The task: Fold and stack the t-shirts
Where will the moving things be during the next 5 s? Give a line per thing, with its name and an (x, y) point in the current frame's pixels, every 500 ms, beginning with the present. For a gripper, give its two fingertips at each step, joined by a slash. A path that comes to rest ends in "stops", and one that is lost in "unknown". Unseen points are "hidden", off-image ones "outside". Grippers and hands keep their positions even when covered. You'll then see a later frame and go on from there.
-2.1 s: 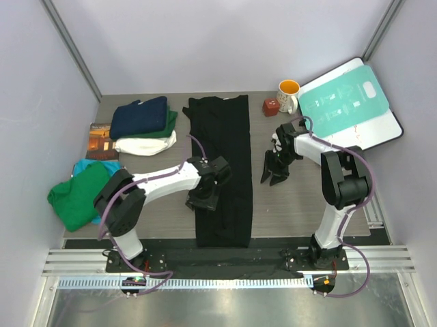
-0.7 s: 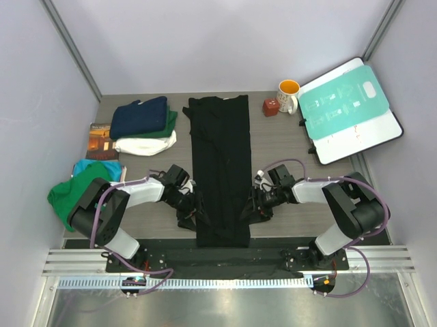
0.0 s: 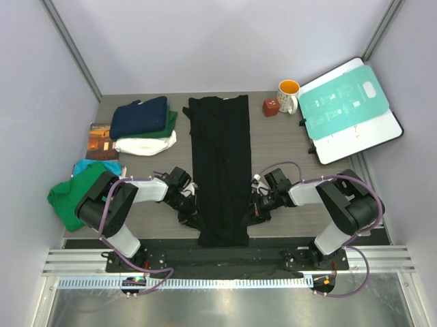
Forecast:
black t-shirt: (221, 170) (219, 156) (219, 139) (220, 134) stops
robot's left gripper: (204, 229)/(204, 229) (200, 200)/(200, 200) (194, 158)/(194, 158) (197, 137)/(197, 137) (196, 138)/(197, 137) (193, 136)/(198, 132) (200, 130)/(200, 130) (192, 129)/(194, 126) (188, 136)/(194, 129) (193, 139)/(200, 134) (209, 161)/(212, 160)
robot's right gripper: (242, 225)/(242, 225) (232, 194)/(232, 194) (238, 157)/(238, 157) (238, 138)/(238, 138) (236, 139)/(238, 140) (232, 132)/(236, 136) (232, 128)/(232, 128) (236, 125)/(236, 126) (237, 127)/(237, 130) (234, 135)/(236, 137) (238, 161)/(240, 162)

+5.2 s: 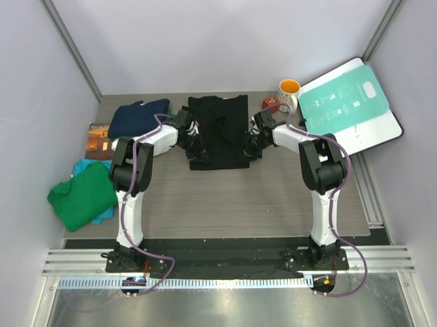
black t-shirt: (218, 133) (221, 152) (222, 170) (221, 172) (221, 172) (221, 172) (221, 172) (219, 172) (216, 170) (211, 168) (211, 168)
robot's left gripper: (209, 163)/(210, 163) (209, 186)/(209, 186) (202, 203)/(204, 203) (201, 205)/(203, 204) (200, 205)/(203, 204) (201, 205)/(203, 204) (201, 205)/(202, 205) (201, 205)/(201, 205) (192, 202)/(204, 200) (175, 194)/(190, 192) (174, 178)/(187, 176)
robot's right gripper: (238, 162)/(240, 163) (243, 189)/(243, 189) (246, 187)/(254, 187) (238, 185)/(247, 188) (230, 184)/(239, 190) (227, 184)/(237, 190) (227, 183)/(227, 183) (235, 164)/(235, 164) (239, 152)/(239, 152) (234, 149)/(238, 152) (228, 142)/(233, 145)

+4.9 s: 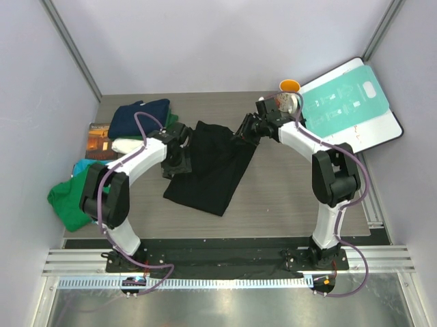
robot's left gripper: (173, 178)/(187, 176) (183, 171)/(195, 168) (187, 170)/(199, 168) (194, 150)/(205, 147) (184, 140)/(196, 136) (191, 165)/(191, 165) (204, 166)/(205, 166) (211, 153)/(211, 153) (205, 144)/(205, 143) (193, 148)/(197, 147) (170, 138)/(177, 136)
robot's right gripper: (231, 140)/(236, 143) (214, 177)/(217, 178) (209, 190)/(211, 191) (208, 192)/(210, 192) (209, 192)/(210, 192) (209, 192)/(210, 192) (210, 193)/(210, 193) (211, 193)/(211, 193) (216, 195)/(216, 195) (237, 187)/(237, 187) (239, 187)/(239, 187)

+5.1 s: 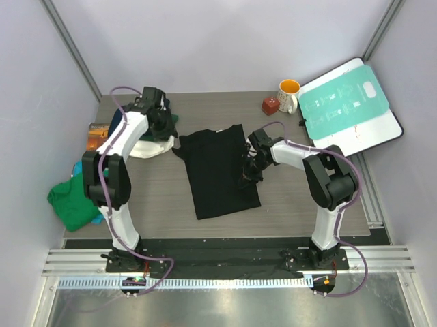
black t-shirt: (218, 171) (218, 171) (218, 171) (218, 171) (218, 172) (220, 172) (221, 163) (219, 153) (219, 149) (220, 147) (223, 152)
robot's left gripper: (169, 140)/(177, 137) (181, 193)/(191, 188) (187, 204)/(196, 197) (192, 209)/(202, 202) (202, 214)/(211, 208) (202, 213)/(205, 212) (197, 195)/(199, 195) (179, 160)/(184, 159) (182, 151)/(189, 149) (181, 187)/(190, 181) (187, 179)/(196, 171)
robot's right gripper: (238, 187)/(240, 187) (247, 175)/(256, 178) (258, 201)/(269, 204) (251, 198)/(260, 203) (244, 197)/(252, 202) (247, 205)/(247, 205) (245, 190)/(245, 190) (239, 160)/(239, 160) (237, 150)/(237, 150) (243, 156)/(243, 157) (248, 176)/(248, 176)

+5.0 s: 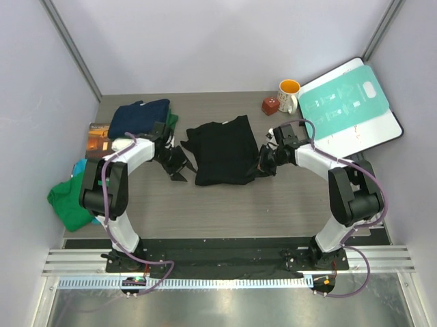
black t-shirt: (223, 151) (224, 155) (224, 155) (224, 155) (224, 155) (224, 155) (224, 156) (224, 153) (221, 145) (221, 140) (221, 133)
robot's left gripper: (187, 179)/(195, 172) (191, 181)/(199, 174) (195, 187)/(202, 179) (196, 184)/(203, 177) (196, 188)/(203, 181) (195, 189)/(203, 183) (202, 187)/(204, 186) (198, 178)/(199, 178) (195, 139)/(195, 139) (195, 122)/(195, 122) (196, 124)/(196, 124)
robot's right gripper: (248, 176)/(248, 176) (248, 178)/(248, 178) (248, 181)/(248, 181) (248, 182)/(248, 182) (248, 182)/(248, 182) (247, 183)/(247, 183) (247, 183)/(247, 183) (246, 179)/(246, 179) (241, 148)/(241, 148) (237, 126)/(237, 126) (235, 118)/(235, 118)

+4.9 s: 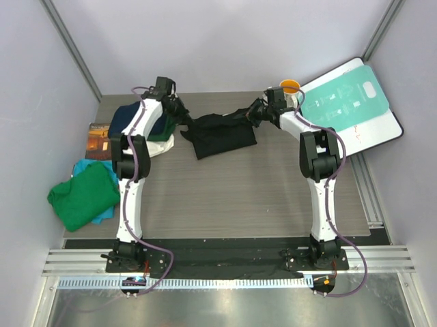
black t-shirt: (221, 134) (222, 128) (223, 126) (223, 126) (223, 127) (221, 143) (219, 171) (218, 171) (220, 169) stops
robot's left gripper: (194, 123)/(195, 123) (195, 116)/(199, 111) (178, 116)/(184, 108) (214, 113)/(216, 112) (218, 133)/(218, 133) (213, 157)/(213, 157) (204, 169)/(209, 168) (200, 154)/(205, 153) (201, 160)/(205, 159) (199, 151)/(203, 149) (189, 153)/(194, 151)
robot's right gripper: (236, 120)/(236, 120) (235, 108)/(236, 111) (243, 104)/(245, 110) (235, 102)/(236, 103) (234, 127)/(234, 127) (235, 158)/(235, 158) (233, 164)/(237, 165) (232, 162)/(233, 163) (236, 164)/(237, 164) stops

